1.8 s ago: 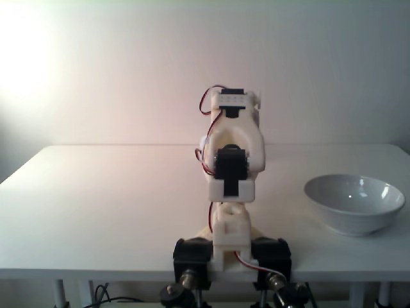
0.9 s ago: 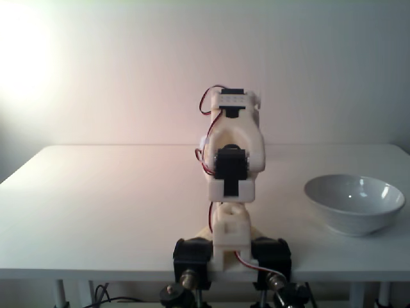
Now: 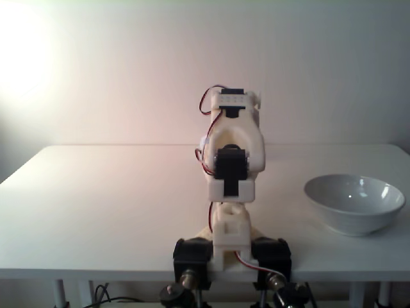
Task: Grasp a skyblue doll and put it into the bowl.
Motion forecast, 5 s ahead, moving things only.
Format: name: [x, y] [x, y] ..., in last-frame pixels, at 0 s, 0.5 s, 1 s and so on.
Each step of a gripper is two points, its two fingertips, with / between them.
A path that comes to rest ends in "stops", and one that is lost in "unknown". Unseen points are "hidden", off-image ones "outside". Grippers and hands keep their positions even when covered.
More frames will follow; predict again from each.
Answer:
white robot gripper: [228, 194]/[237, 194] [201, 187]/[237, 194] [200, 129]/[239, 135] [199, 90]/[239, 96] [198, 90]/[239, 99] [197, 108]/[240, 119] [195, 119]/[241, 133] [191, 130]/[241, 146] [190, 137]/[240, 154] [216, 150]/[240, 155] [224, 146]/[240, 147]

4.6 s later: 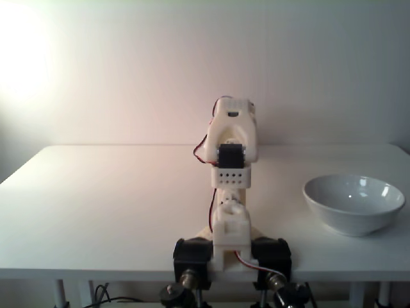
white robot gripper: [223, 153]/[240, 155] [225, 144]/[240, 145] [227, 135]/[240, 135] [226, 125]/[240, 127] [213, 114]/[240, 121] [201, 103]/[240, 116] [194, 112]/[239, 128] [190, 135]/[239, 151] [192, 136]/[239, 153] [222, 145]/[234, 146] [208, 137]/[239, 148]

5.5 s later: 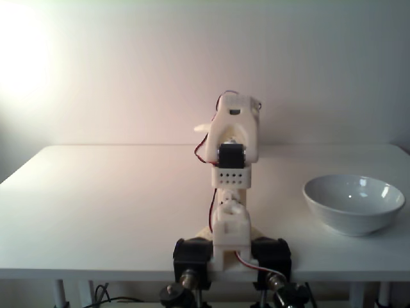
sky-blue plush doll: [231, 145] [233, 145] [239, 144] [257, 142] stops
white robot gripper: [194, 130]/[243, 150] [214, 143]/[243, 153] [230, 151]/[243, 152] [236, 140]/[246, 141] [245, 109]/[253, 109] [278, 99]/[285, 100] [269, 113]/[297, 115] [250, 130]/[284, 135] [240, 142]/[274, 149] [248, 146]/[272, 150] [258, 139]/[270, 141]

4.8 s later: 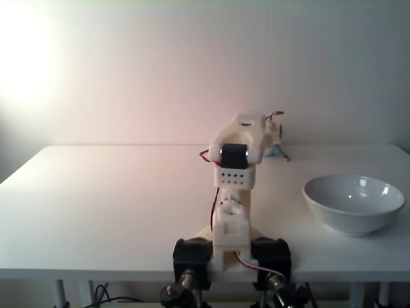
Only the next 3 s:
white robot gripper: [258, 147]/[270, 148] [258, 128]/[271, 130] [258, 109]/[272, 111] [249, 98]/[272, 103] [235, 109]/[274, 121] [238, 133]/[279, 146] [244, 142]/[284, 155]

